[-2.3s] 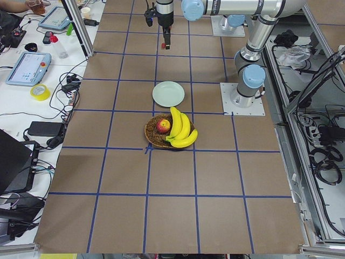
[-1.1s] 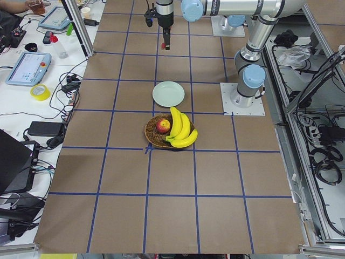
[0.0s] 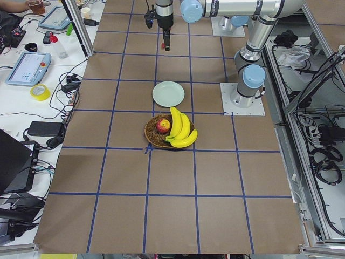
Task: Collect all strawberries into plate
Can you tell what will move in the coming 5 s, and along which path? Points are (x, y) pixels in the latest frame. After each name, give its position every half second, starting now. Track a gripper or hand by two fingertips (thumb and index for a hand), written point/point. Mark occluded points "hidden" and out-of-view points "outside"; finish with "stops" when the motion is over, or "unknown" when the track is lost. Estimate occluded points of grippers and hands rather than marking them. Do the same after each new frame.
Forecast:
red strawberry: (163, 46) (163, 46) (163, 46) (163, 46) (163, 45) (163, 45) (164, 49) (167, 57) (169, 65) stops
robot's right gripper: (163, 8)/(163, 0) (162, 29)/(163, 21) (161, 42)/(163, 34) (163, 47)/(164, 40) (163, 48)/(164, 44) (162, 45)/(163, 43) (163, 53)/(164, 50) (169, 66)/(170, 63) (165, 59)/(167, 52) (161, 27)/(162, 20) (166, 29)/(168, 23)

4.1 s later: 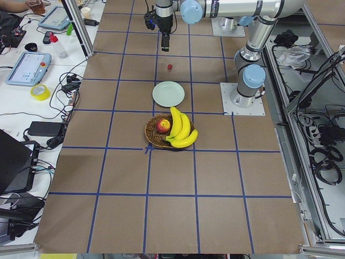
robot's right gripper: (164, 51)/(166, 44) (162, 25)/(163, 18) (167, 30)/(169, 24) (168, 31)/(169, 24) (170, 32)/(171, 28) (169, 30)/(170, 28) (164, 37)/(165, 35) (170, 57)/(171, 55) (173, 63)/(174, 59) (165, 44)/(167, 37) (163, 22)/(165, 16)

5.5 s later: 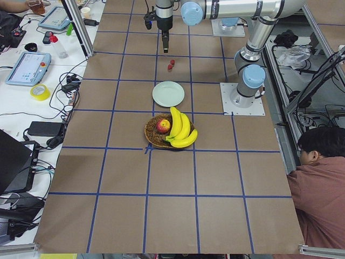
hand on the right: outside outside outside (297, 198)/(295, 193) (322, 224)/(318, 224) outside outside outside outside (315, 244)/(307, 248) outside
robot's left gripper: (166, 53)/(165, 43) (166, 52)/(165, 42) (166, 52)/(165, 42) (166, 52)/(165, 42) (166, 52)/(165, 42) (166, 52)/(165, 42) (166, 52)/(165, 42) (165, 52)/(165, 42) (164, 53)/(163, 43) (165, 57)/(163, 47) (168, 61)/(162, 51)
robot's right gripper: (168, 25)/(171, 19) (170, 28)/(172, 23) (168, 26)/(169, 24) (162, 33)/(164, 31) (166, 54)/(168, 51) (166, 65)/(169, 62) (167, 65)/(169, 63) (163, 52)/(168, 46) (164, 21)/(168, 14) outside outside

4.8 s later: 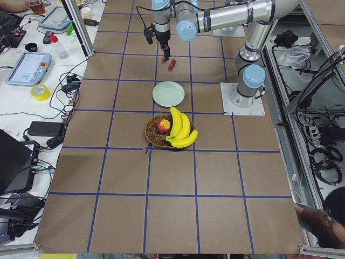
red strawberry: (171, 67) (171, 67) (171, 67) (171, 67) (171, 68) (169, 69) (166, 72) (163, 75) (164, 85) (166, 96) (167, 101)
robot's left gripper: (167, 61)/(163, 50) (171, 63)/(164, 54) (172, 67)/(164, 59) (173, 70)/(165, 63) (174, 70)/(167, 63) (173, 70)/(170, 67) (168, 70)/(166, 67) (164, 76)/(162, 73) (169, 91)/(168, 88) (171, 100)/(169, 98) (170, 101)/(167, 95)

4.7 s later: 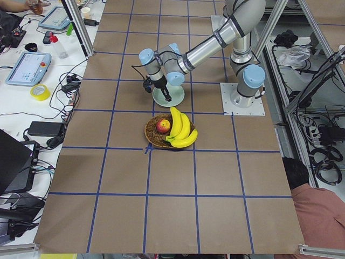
red strawberry: hidden hidden (164, 59) hidden hidden hidden (163, 62) (160, 66) (157, 71) (160, 80) (166, 91)
robot's left gripper: (170, 101)/(169, 98) (168, 98)/(165, 89) (159, 76)/(157, 66) (158, 63)/(156, 52) (160, 65)/(161, 54) (163, 66)/(163, 57) (164, 63)/(164, 59) (162, 61)/(162, 57) (155, 72)/(155, 68) (162, 90)/(161, 86) (165, 95)/(164, 90)

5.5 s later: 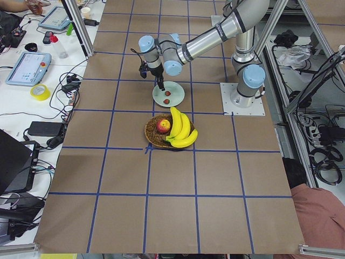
red strawberry: hidden hidden (174, 62) (174, 62) (173, 62) (173, 61) (172, 60) (169, 70) (165, 80) (164, 86) (165, 88)
robot's left gripper: (164, 90)/(162, 80) (167, 70)/(165, 60) (173, 61)/(170, 51) (176, 65)/(172, 56) (176, 65)/(173, 58) (175, 66)/(173, 60) (173, 63)/(172, 60) (163, 65)/(162, 61) (161, 79)/(161, 76) (166, 89)/(165, 86) (167, 91)/(166, 87)

